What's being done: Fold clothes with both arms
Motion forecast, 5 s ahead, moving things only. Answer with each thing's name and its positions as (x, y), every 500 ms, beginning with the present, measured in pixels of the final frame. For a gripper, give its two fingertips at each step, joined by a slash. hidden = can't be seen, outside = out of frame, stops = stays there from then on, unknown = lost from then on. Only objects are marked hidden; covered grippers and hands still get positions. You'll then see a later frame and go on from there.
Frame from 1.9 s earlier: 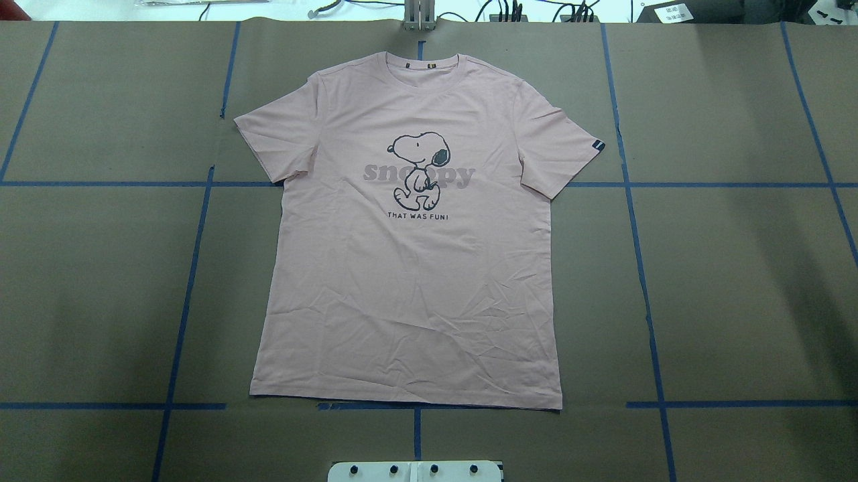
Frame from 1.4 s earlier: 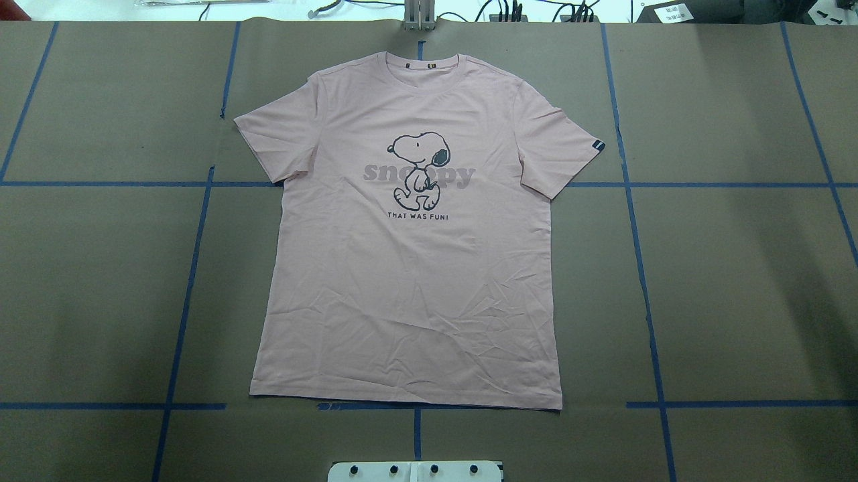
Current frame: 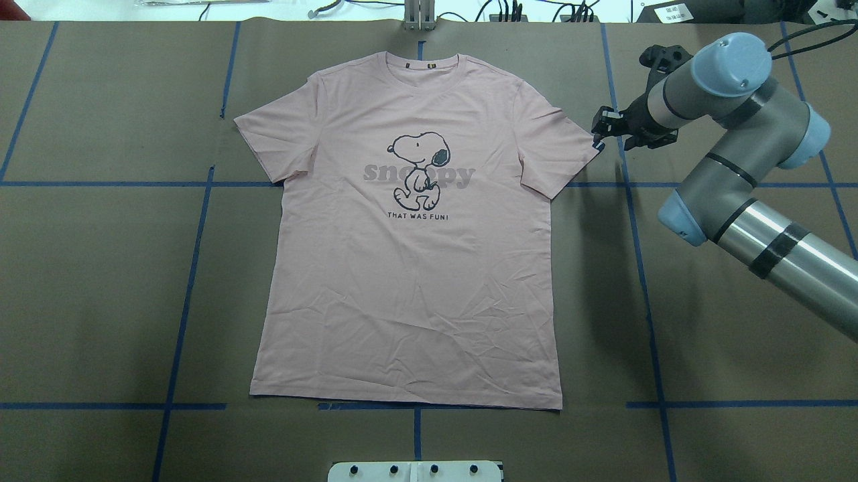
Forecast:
robot's left gripper: outside outside outside outside outside outside outside outside (90, 137)/(138, 135) (208, 128)/(251, 125) (222, 126)/(258, 123)
robot's right gripper: (595, 139)/(624, 147) (586, 139)/(611, 146) (586, 143)/(611, 150) (587, 142)/(607, 147) (583, 137)/(587, 138) (547, 123)/(548, 123) (492, 124)/(501, 127) (469, 108)/(510, 121) (577, 86)/(620, 108) (643, 100)/(685, 123) (644, 105)/(687, 128)

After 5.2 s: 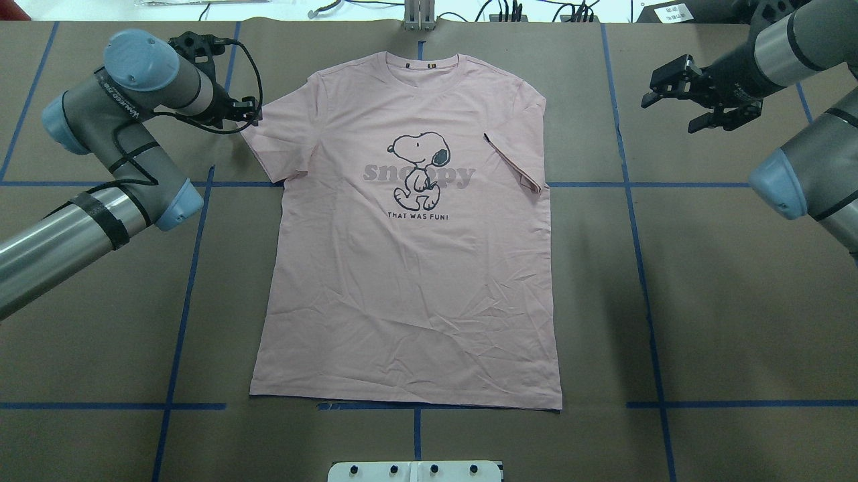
robot's left gripper: (222, 126)/(256, 123) (229, 126)/(250, 124) (258, 111)/(258, 111) (329, 122)/(329, 122) (334, 118)/(345, 116) (339, 119)/(370, 112) (307, 162)/(339, 153) (297, 174)/(330, 165) (297, 177)/(331, 169) stops
robot's right gripper: (644, 105)/(686, 128) (643, 104)/(686, 127) (641, 103)/(684, 126) (637, 104)/(680, 126) (629, 109)/(672, 131) (567, 140)/(611, 162) (497, 255)/(541, 281) (500, 361)/(541, 385) (518, 381)/(553, 401) (526, 381)/(561, 402) (534, 384)/(560, 399)

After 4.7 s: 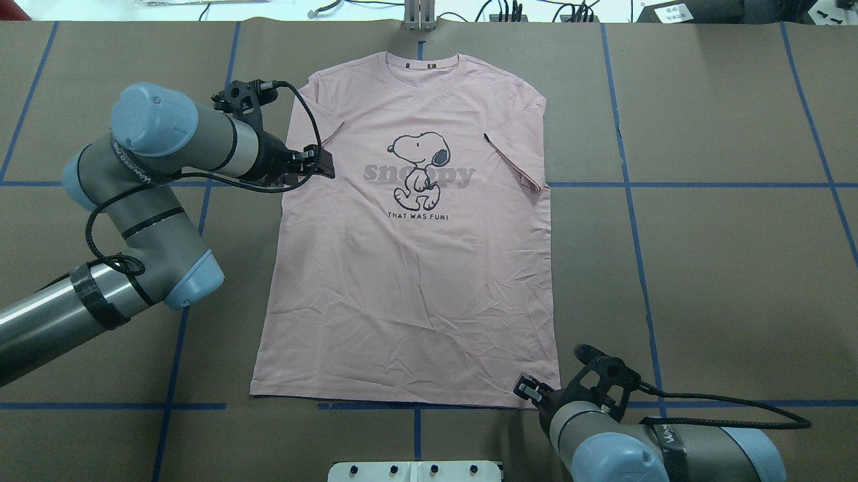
robot's left gripper: (299, 181)/(333, 173) (300, 182)/(334, 174) (299, 183)/(334, 174) (299, 182)/(334, 174) (300, 182)/(335, 174) (301, 183)/(336, 175) (289, 270)/(326, 257) (251, 349)/(293, 337) (239, 379)/(280, 367) (244, 390)/(280, 380) (260, 386)/(267, 384)
robot's right gripper: (528, 382)/(561, 401) (537, 385)/(564, 401) (540, 390)/(569, 407) (544, 396)/(567, 410) (555, 403)/(556, 404) (552, 402)/(552, 402) (547, 399)/(548, 400) stops

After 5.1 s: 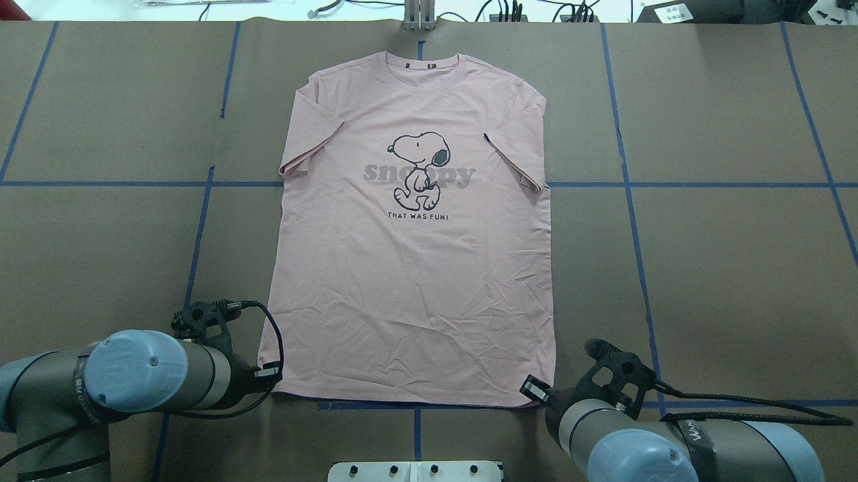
pink Snoopy T-shirt: (412, 236) (427, 257) (437, 278) (437, 272) (434, 220) (428, 192) (430, 185) (428, 180) stops
robot's left gripper: (263, 386)/(266, 385) (278, 390)/(278, 390) (283, 440)/(283, 440) (289, 408)/(290, 408) (277, 266)/(277, 266) (260, 163)/(261, 163) (287, 121)/(287, 121) (294, 117)/(296, 116) (287, 114)/(315, 103) (288, 121)/(316, 110) (288, 123)/(316, 112)
robot's right gripper: (547, 393)/(547, 394) (571, 401)/(572, 401) (613, 418)/(614, 419) (609, 374)/(609, 374) (573, 249)/(574, 250) (580, 143)/(581, 144) (562, 109)/(562, 109) (547, 110)/(548, 111) (526, 119)/(562, 135) (539, 202)/(579, 224) (546, 228)/(577, 247)

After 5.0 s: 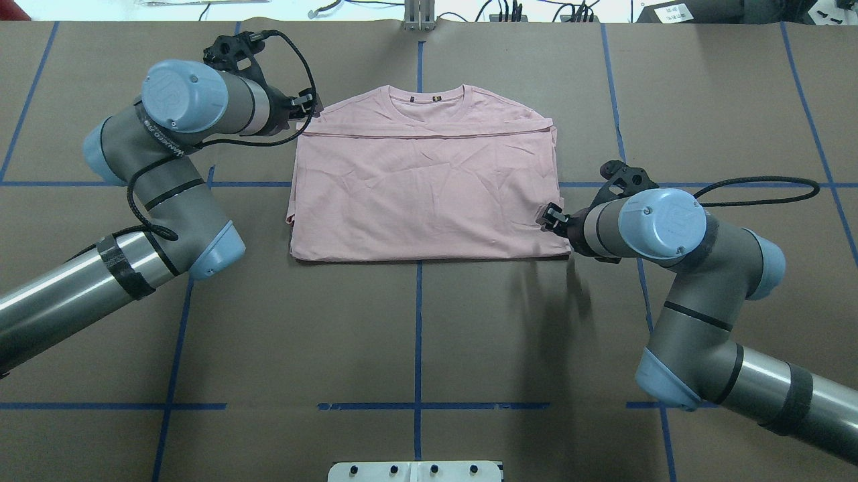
pink Snoopy T-shirt: (428, 178) (428, 178) (429, 182) (450, 233) (471, 284) (485, 319) (485, 319) (485, 319) (485, 319) (485, 319) (472, 314)
robot's left gripper: (288, 123)/(316, 112) (288, 123)/(316, 112) (289, 123)/(317, 111) (294, 120)/(322, 108) (308, 122)/(337, 107) (326, 152)/(354, 135) (326, 226)/(356, 207) (316, 288)/(351, 269) (309, 300)/(344, 282) (311, 304)/(333, 292) (311, 275)/(312, 275)
robot's right gripper: (545, 227)/(576, 246) (551, 235)/(580, 253) (559, 245)/(567, 250) (558, 264)/(559, 265) (563, 374)/(564, 375) outside (555, 416)/(604, 448) (553, 315)/(597, 352) (540, 298)/(583, 335) stops

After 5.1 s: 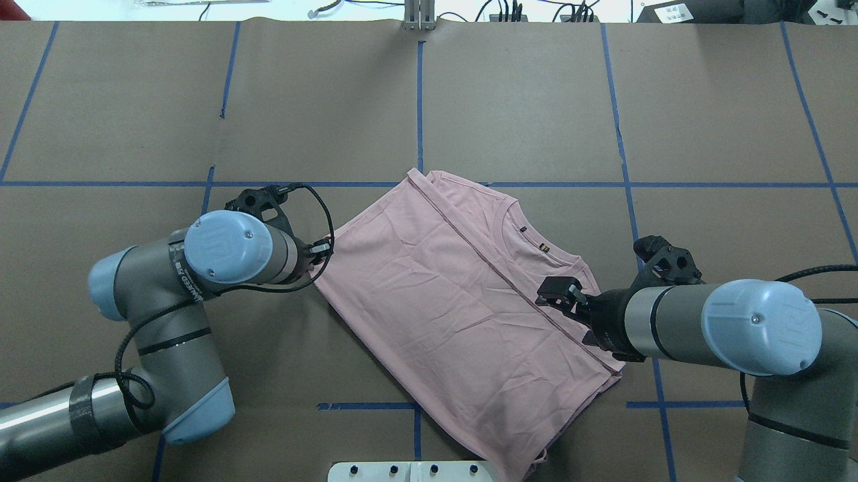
pink Snoopy T-shirt: (469, 313) (430, 271) (397, 220) (395, 220) (395, 220) (395, 220) (395, 220) (396, 220) (397, 221) (402, 226) (403, 227)
robot's left gripper: (308, 262)/(309, 261) (316, 154)/(316, 153) (319, 90)/(320, 89) (287, 97)/(311, 86) (280, 104)/(305, 93) (283, 110)/(308, 98) (284, 111)/(309, 100) (284, 111)/(309, 99) (286, 133)/(311, 120) (297, 251)/(323, 232) (294, 323)/(323, 304)
robot's right gripper: (540, 301)/(583, 336) (541, 301)/(584, 336) (525, 302)/(568, 337) (460, 297)/(502, 329) (429, 290)/(462, 319) (447, 294)/(478, 320) (454, 301)/(478, 320) (461, 310)/(465, 314) (463, 311)/(464, 312) (474, 313)/(475, 314) (473, 313)/(474, 314)

